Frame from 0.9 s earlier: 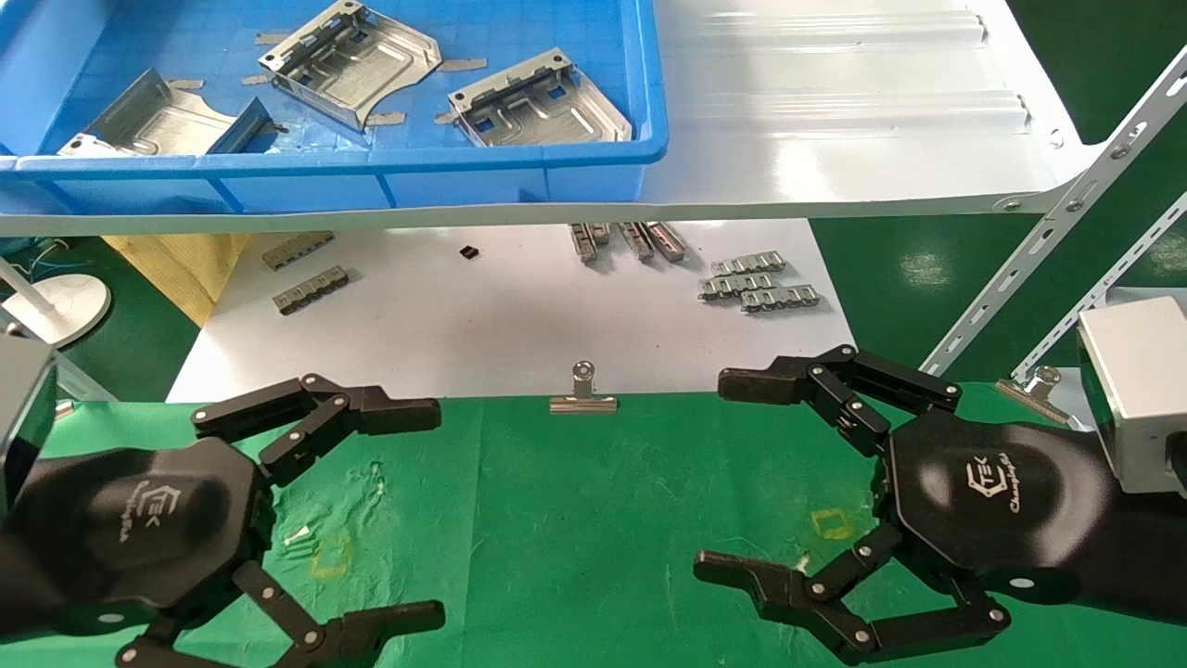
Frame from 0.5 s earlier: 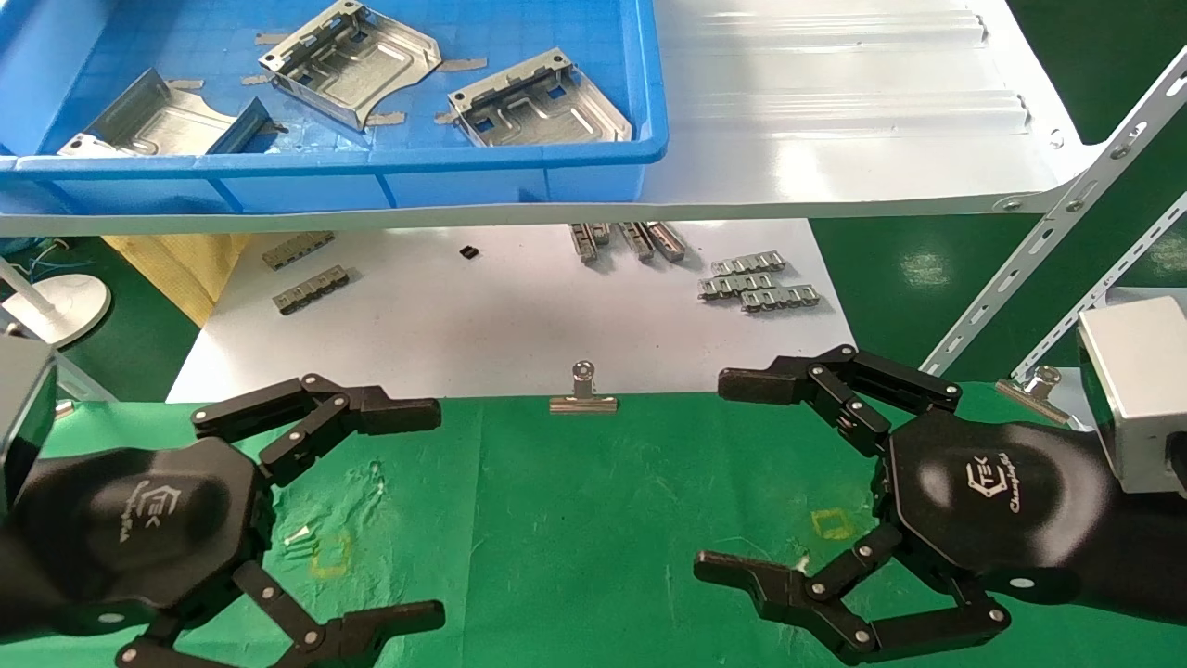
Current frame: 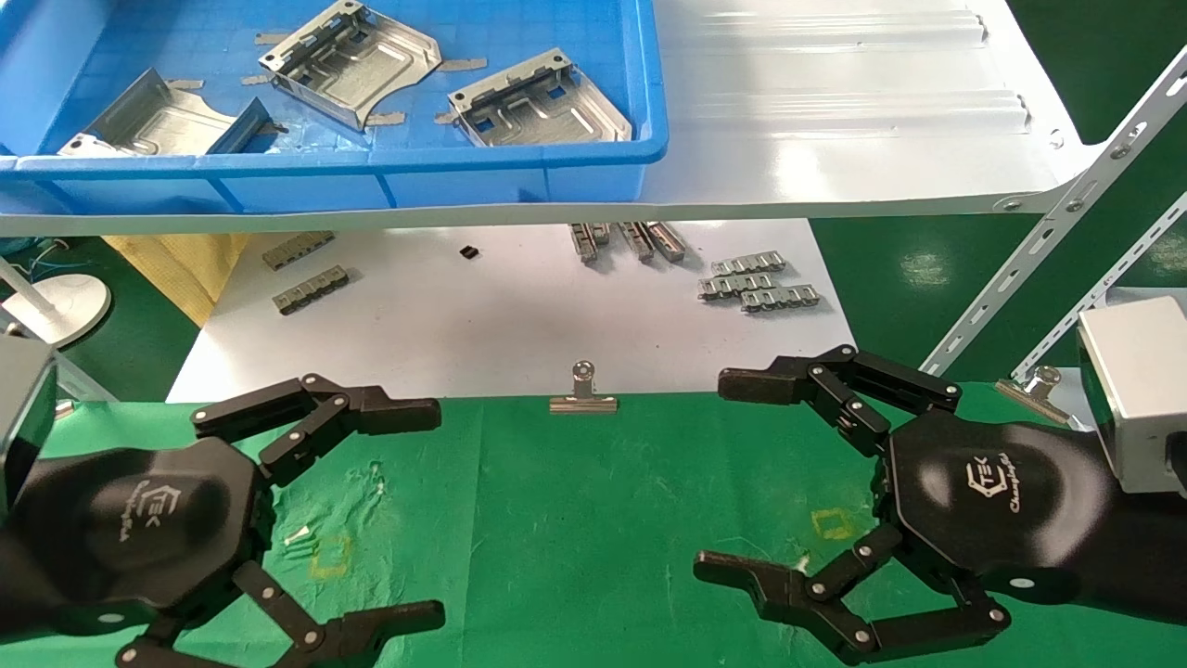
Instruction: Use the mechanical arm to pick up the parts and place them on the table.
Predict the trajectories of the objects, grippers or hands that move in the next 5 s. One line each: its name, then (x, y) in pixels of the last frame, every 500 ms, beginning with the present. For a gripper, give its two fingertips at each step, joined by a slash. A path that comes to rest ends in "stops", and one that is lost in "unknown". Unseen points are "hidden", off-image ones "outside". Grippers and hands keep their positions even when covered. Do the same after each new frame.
stamped silver metal bracket: (351, 63) (351, 63) (351, 63) (351, 63) (351, 63) (351, 63) (351, 63) (351, 63) (351, 63) (351, 63) (357, 29)
robot's left gripper: (434, 587)/(431, 426) (434, 587)/(431, 426) (434, 587)/(431, 426) (434, 587)/(431, 426) (434, 587)/(431, 426) (447, 491)/(433, 346) (401, 77)/(341, 1) (356, 13)/outside (336, 37)/outside (329, 33)/(287, 4) outside
robot's right gripper: (706, 563)/(719, 379) (706, 563)/(719, 379) (702, 557)/(715, 382) (687, 527)/(699, 400) (677, 483)/(682, 433) (676, 463)/(677, 451) (676, 461)/(677, 452) (676, 461)/(677, 452) (676, 470)/(679, 444) (680, 505)/(689, 415) (696, 546)/(709, 388)

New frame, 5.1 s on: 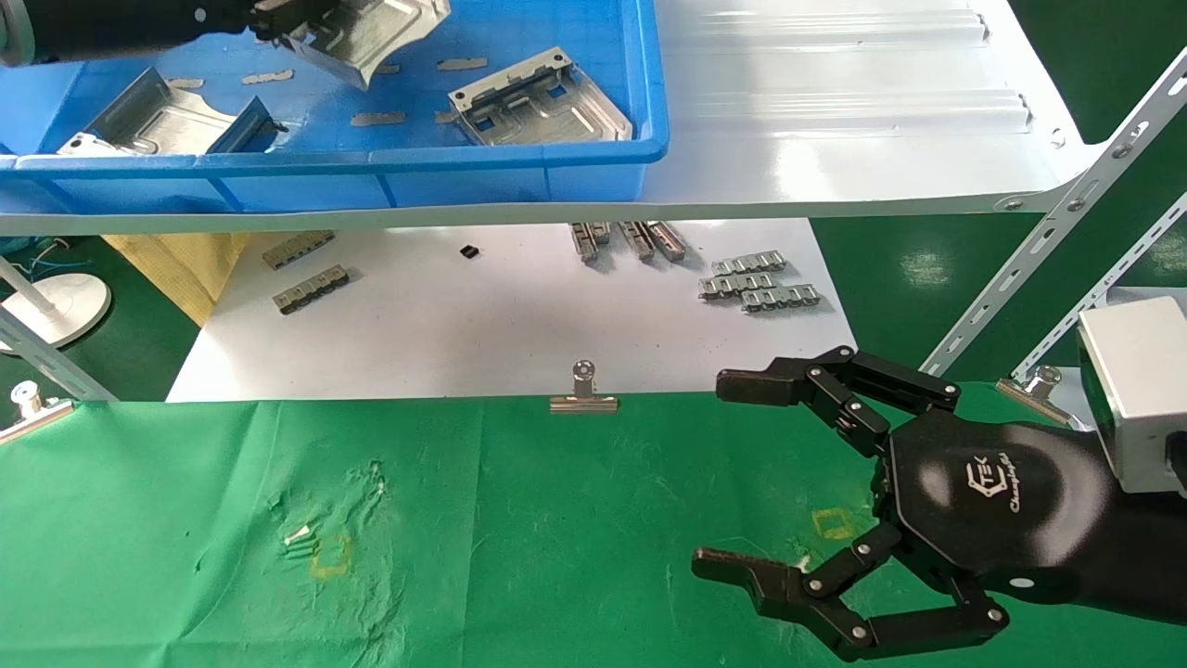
stamped silver metal bracket: (358, 20) (441, 41) (404, 327) (339, 551) (315, 568) (345, 559) stops
robot's left gripper: outside outside (406, 234)/(404, 216) (359, 466)/(361, 452) (338, 511)/(341, 498) (338, 502)/(341, 484) (333, 462)/(326, 418) (342, 468)/(328, 394) (379, 469)/(360, 379) (406, 476)/(389, 373) (424, 514)/(413, 388)

